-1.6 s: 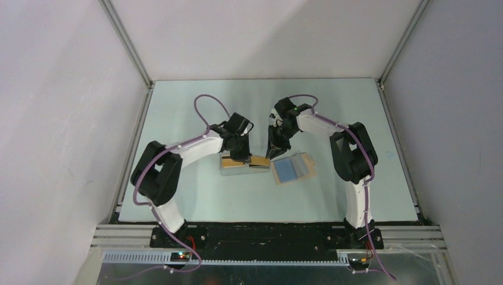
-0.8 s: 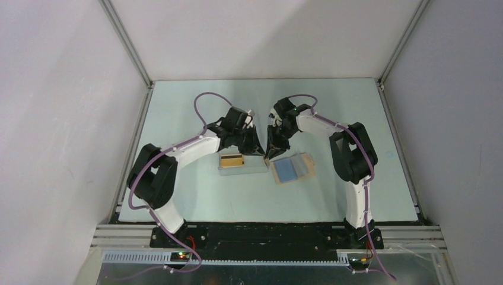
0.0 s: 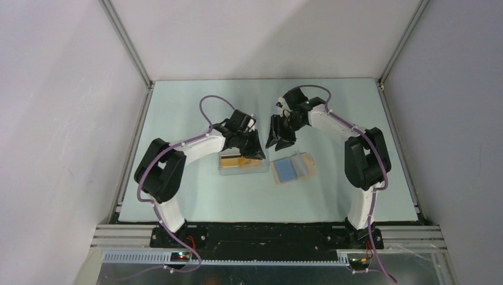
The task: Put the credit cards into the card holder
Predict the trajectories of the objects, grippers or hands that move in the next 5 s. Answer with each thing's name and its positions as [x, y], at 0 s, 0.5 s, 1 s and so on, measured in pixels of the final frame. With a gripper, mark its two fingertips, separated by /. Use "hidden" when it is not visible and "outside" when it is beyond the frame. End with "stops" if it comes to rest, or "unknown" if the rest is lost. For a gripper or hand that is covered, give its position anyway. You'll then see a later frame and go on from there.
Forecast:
orange credit card: [250, 162] [250, 161] [251, 160] [253, 159] [254, 158] [256, 159] [259, 156] [261, 151] [263, 149] [261, 146] [259, 141]
orange card with black stripe: [232, 161] [233, 162] [233, 162] [234, 162] [233, 161] [234, 162] [234, 160] [235, 157] [236, 154] stops
robot's left gripper: [263, 158]/[265, 158] [236, 167]/[242, 165] [239, 167]/[246, 165] [246, 163]/[249, 161] [246, 164]/[252, 162] [247, 166]/[253, 163] [250, 162]/[255, 160] [257, 152]/[262, 150] [260, 150]/[262, 149] [265, 151]/[265, 151] [258, 145]/[258, 145]
robot's right gripper: [267, 148]/[275, 150] [258, 147]/[267, 149] [259, 158]/[262, 158] [271, 145]/[275, 146] [267, 150]/[273, 152] [267, 155]/[271, 156] [269, 156]/[271, 156] [269, 156]/[271, 156] [270, 157]/[272, 157] [267, 157]/[270, 158] [265, 149]/[275, 151]

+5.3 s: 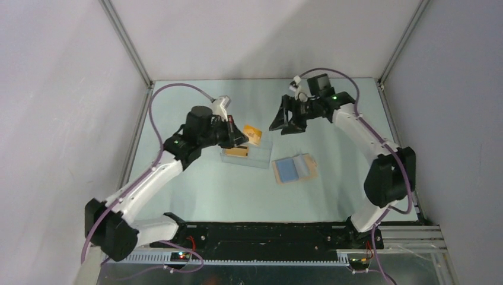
orange credit card: [252, 135] [256, 159] [259, 167] [268, 158] [283, 143] [294, 141] [297, 152] [300, 157] [298, 161] [296, 164] [294, 170]
robot's left gripper: [248, 139]/[248, 139] [248, 164]/[248, 164] [251, 171]/[251, 171] [250, 165]/[253, 171] [238, 145]/[249, 150] [258, 164]/[266, 163] [286, 165]/[287, 165] [282, 172]/[282, 172] [279, 175]/[279, 175] [276, 174]/[276, 174] [271, 175]/[271, 175]
robot's right gripper: [270, 130]/[280, 133] [274, 141]/[276, 142] [262, 166]/[262, 165] [258, 171]/[258, 171] [281, 148]/[281, 148] [292, 145]/[292, 145] [294, 154]/[294, 154] [297, 159]/[297, 159] [294, 163]/[294, 163] [292, 165]/[292, 165] [291, 172]/[291, 172]

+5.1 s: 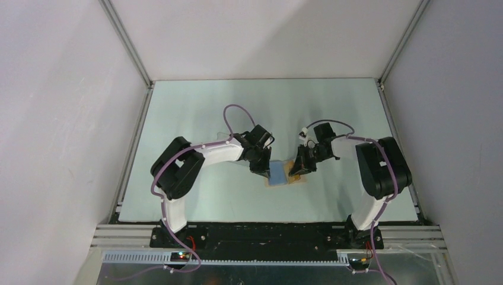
orange credit card: [293, 172] [290, 175] [291, 177] [291, 179] [291, 178] [289, 178] [287, 175] [286, 172] [285, 174] [283, 172] [282, 170]
robot's left gripper: [269, 176]/[269, 176] [267, 178]/[267, 178] [267, 178]/[267, 178] [267, 178]/[267, 178] [267, 178]/[267, 178] [267, 178]/[267, 178] [267, 178]/[267, 178] [265, 180]/[265, 180] [262, 182]/[262, 182] [257, 184]/[257, 184] [257, 185]/[257, 185]

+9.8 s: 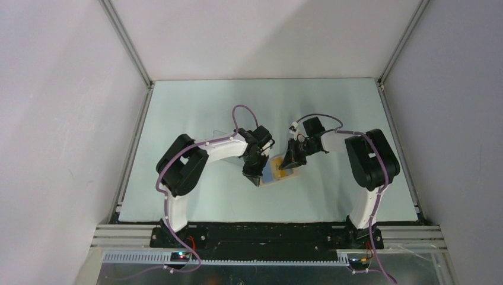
robot's left gripper: [258, 185]/[258, 185] [258, 185]/[258, 185] [257, 186]/[257, 186] [257, 183]/[257, 183] [253, 169]/[262, 170] [267, 172]/[274, 171] [267, 173]/[273, 172] [265, 171]/[273, 170] [267, 171]/[273, 170] [270, 170]/[273, 170] [280, 165]/[284, 165]
robot's right gripper: [280, 169]/[280, 169] [274, 170]/[274, 170] [270, 172]/[272, 173] [268, 175]/[278, 177] [271, 177]/[282, 178] [273, 178]/[278, 179] [281, 175]/[283, 175] [286, 178]/[286, 178] stops

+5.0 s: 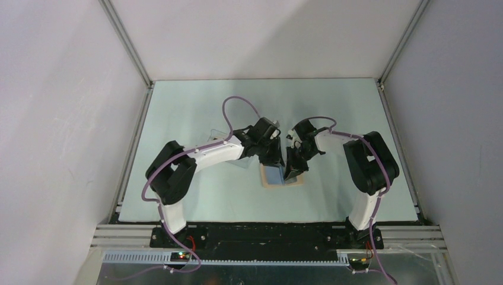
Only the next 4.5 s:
orange card with black stripe: [222, 146] [222, 146] [222, 146] [222, 146] [222, 146] [222, 146] [222, 148] [224, 166] stops
clear plastic tray: [230, 149] [230, 149] [230, 149] [230, 149] [230, 149] [230, 149] [230, 152] [230, 163] stops
robot's left gripper: [280, 166]/[284, 165] [286, 171]/[291, 170] [291, 174]/[298, 173] [290, 163]/[297, 161] [239, 141]/[247, 138] [200, 143]/[209, 141] [205, 149]/[205, 149] [202, 167]/[203, 166] [197, 165]/[206, 160] [204, 169]/[208, 168]
robot's right gripper: [285, 179]/[285, 179] [290, 174]/[290, 174] [302, 170]/[302, 170] [301, 166]/[301, 166] [272, 155]/[273, 155] [237, 147]/[241, 147] [238, 151]/[242, 151] [237, 155]/[241, 156] [239, 162]/[246, 162] [238, 165]/[246, 165]

